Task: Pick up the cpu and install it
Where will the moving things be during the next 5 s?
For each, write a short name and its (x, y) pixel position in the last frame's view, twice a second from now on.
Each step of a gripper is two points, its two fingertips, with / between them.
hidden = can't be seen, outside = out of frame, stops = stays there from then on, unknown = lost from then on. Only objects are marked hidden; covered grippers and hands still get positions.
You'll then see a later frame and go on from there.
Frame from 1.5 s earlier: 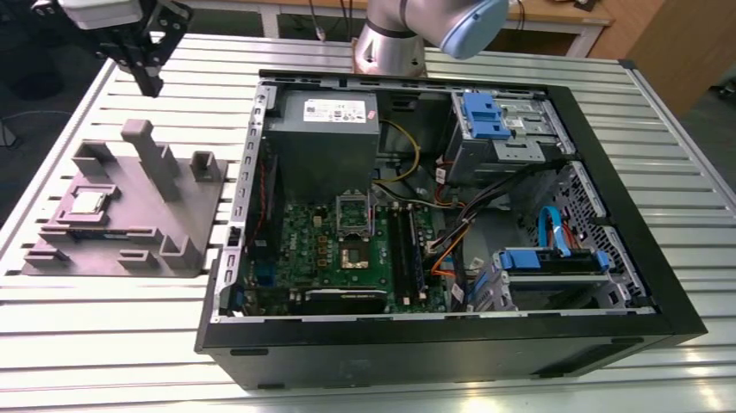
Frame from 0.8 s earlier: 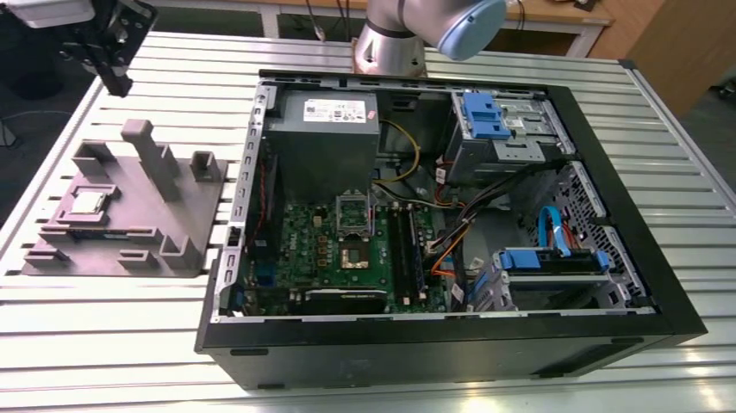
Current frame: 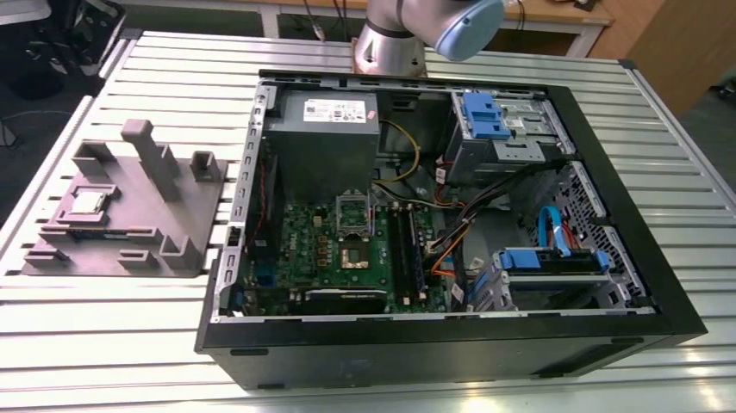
gripper: (100, 102)/(100, 102) (84, 102)/(84, 102) (74, 102)/(74, 102) (73, 102)/(72, 102) (72, 102)/(72, 102) (72, 103)/(71, 102) (83, 103)/(59, 102) (90, 103)/(48, 100) (89, 104)/(46, 103) (84, 105)/(40, 104) (83, 105)/(40, 104)

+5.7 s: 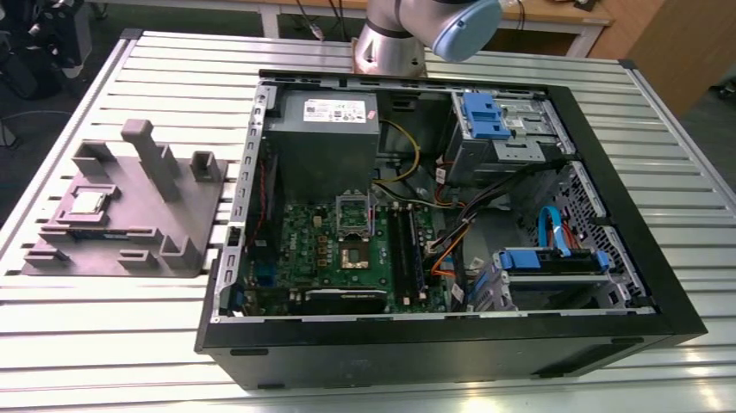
gripper: (84, 105)/(40, 104) (84, 106)/(40, 105) (82, 106)/(38, 105) (77, 106)/(33, 105) (76, 107)/(33, 106) (77, 109)/(34, 108) (77, 110)/(34, 109) (73, 110)/(30, 109) (68, 111)/(25, 110) (61, 112)/(18, 111) (46, 114)/(3, 113)

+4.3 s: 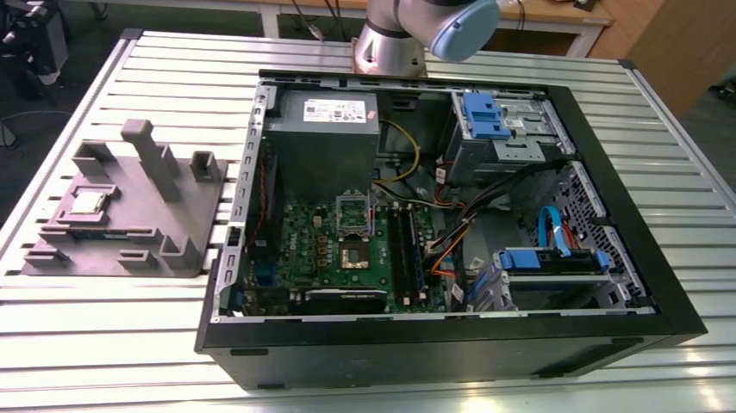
gripper: (64, 112)/(21, 111) (52, 113)/(9, 112) (43, 114)/(0, 113) (43, 117)/(0, 116) (46, 121)/(3, 121) (45, 122)/(2, 122) (44, 122)/(2, 122) (44, 122)/(2, 122) (44, 122)/(1, 122) (47, 123)/outside (50, 128)/(1, 128)

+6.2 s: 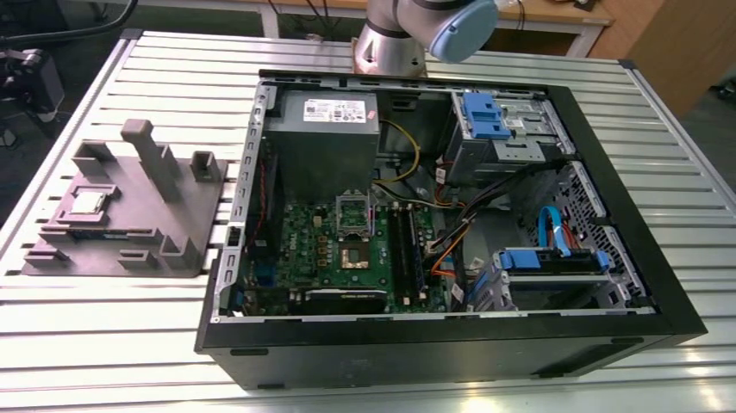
gripper: (60, 144)/(13, 144) (64, 149)/(18, 149) (64, 150)/(18, 150) (64, 150)/(18, 150) (64, 150)/(18, 150) (65, 157)/(19, 157) (70, 162)/(25, 162) (74, 168)/(29, 168) (78, 172)/(34, 173) (82, 177)/(39, 177) (86, 181)/(43, 182)

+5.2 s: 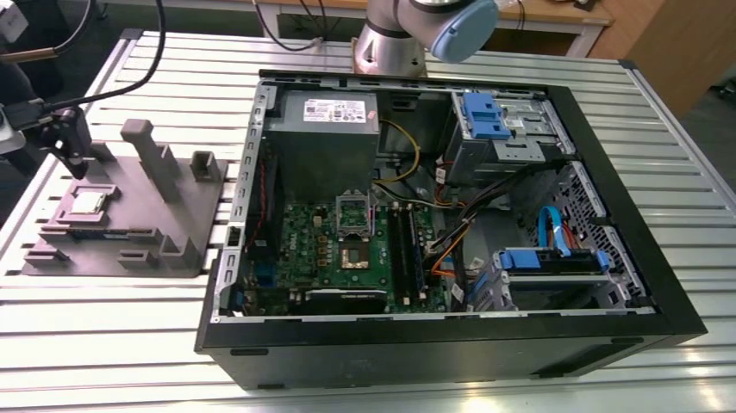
gripper: (88, 183)/(45, 184) (91, 187)/(49, 188) (93, 190)/(52, 191) (94, 190)/(52, 191) (94, 190)/(52, 191) (95, 193)/(54, 193) (99, 196)/(58, 197) (102, 196)/(62, 197) (101, 199)/(62, 200) (104, 203)/(65, 203) (107, 207)/(69, 207)

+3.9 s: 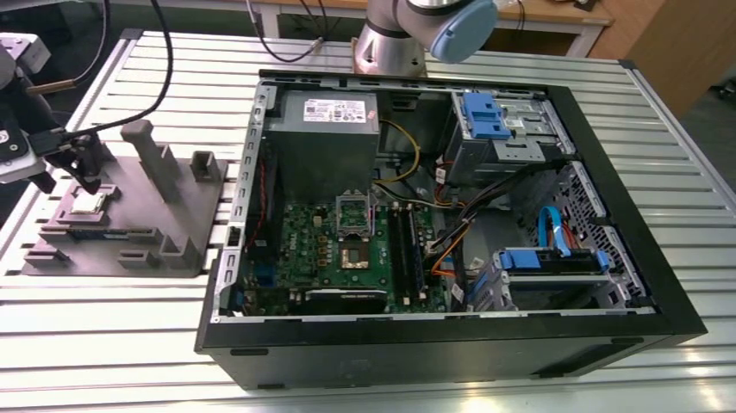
gripper: (101, 199)/(62, 199) (103, 202)/(65, 202) (106, 206)/(69, 206) (109, 208)/(71, 208) (111, 209)/(74, 209) (113, 211)/(75, 211) (114, 212)/(77, 212) stops

